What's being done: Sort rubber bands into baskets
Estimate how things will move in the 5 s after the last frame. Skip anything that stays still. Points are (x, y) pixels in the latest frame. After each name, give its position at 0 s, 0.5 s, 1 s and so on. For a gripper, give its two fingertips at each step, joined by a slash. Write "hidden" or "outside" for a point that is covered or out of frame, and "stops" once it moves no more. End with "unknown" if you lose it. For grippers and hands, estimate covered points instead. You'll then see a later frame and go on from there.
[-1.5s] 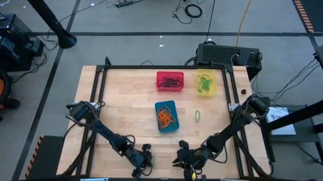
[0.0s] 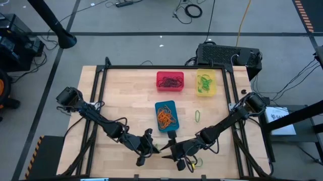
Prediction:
green rubber band: (156, 148) (160, 147) (164, 145) hidden hidden (201, 89) (202, 89) hidden hidden (203, 87) (203, 87)
robot's left gripper: (159, 153)/(159, 153) (160, 152)/(159, 153) (159, 149)/(159, 153) (144, 140)/(145, 145) (145, 126)/(147, 131) (142, 131)/(145, 136) (130, 123)/(132, 129) (131, 118)/(131, 124) (136, 120)/(135, 127) (135, 123)/(135, 129) (134, 125)/(134, 131)
robot's right gripper: (162, 157)/(160, 150) (161, 154)/(161, 153) (163, 151)/(163, 151) (187, 126)/(187, 126) (203, 90)/(203, 90) (211, 81)/(211, 81) (209, 83)/(212, 82) (192, 104)/(194, 103) (178, 151)/(180, 150) (194, 159)/(196, 158) (199, 161)/(200, 160)

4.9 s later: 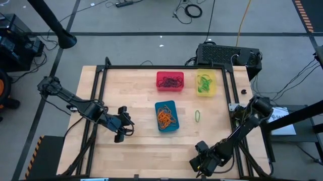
robot's left gripper: (134, 124)/(134, 131) (134, 126)/(133, 133) (134, 126)/(133, 133) (134, 126)/(133, 133) (134, 124)/(134, 130) (135, 122)/(135, 129) (135, 122)/(135, 129) (135, 123)/(134, 129) (139, 119)/(139, 125) (139, 117)/(140, 122) (139, 113)/(141, 118)
robot's right gripper: (198, 161)/(200, 160) (198, 162)/(200, 160) (201, 159)/(202, 158) (199, 160)/(200, 159) (190, 145)/(190, 145) (190, 152)/(191, 151) (193, 163)/(195, 156) (192, 149)/(192, 148) (201, 102)/(201, 102) (211, 77)/(211, 77) (209, 78)/(210, 77)

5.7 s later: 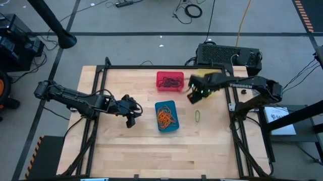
green rubber band: (197, 116) (197, 116) hidden hidden hidden (206, 83) (206, 84) (205, 84) hidden hidden (205, 84)
robot's left gripper: (140, 110)/(141, 115) (141, 109)/(142, 114) (142, 109)/(144, 114) (142, 109)/(144, 114) (142, 109)/(143, 114) (133, 100)/(135, 105) (127, 89)/(130, 94) (124, 89)/(126, 94) (112, 85)/(114, 90) (115, 87)/(117, 92) (125, 92)/(126, 97)
robot's right gripper: (198, 96)/(201, 94) (198, 110)/(202, 109) (197, 115)/(200, 114) (197, 114)/(197, 114) (200, 94)/(200, 94) (206, 76)/(206, 76) (207, 74)/(209, 73) (192, 72)/(194, 71) (192, 86)/(194, 85) (189, 97)/(190, 96) (195, 99)/(195, 99)

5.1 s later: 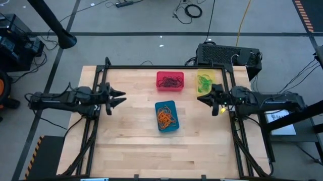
robot's right gripper: (196, 98)/(196, 98) (203, 99)/(203, 99) (202, 102)/(202, 102) stops

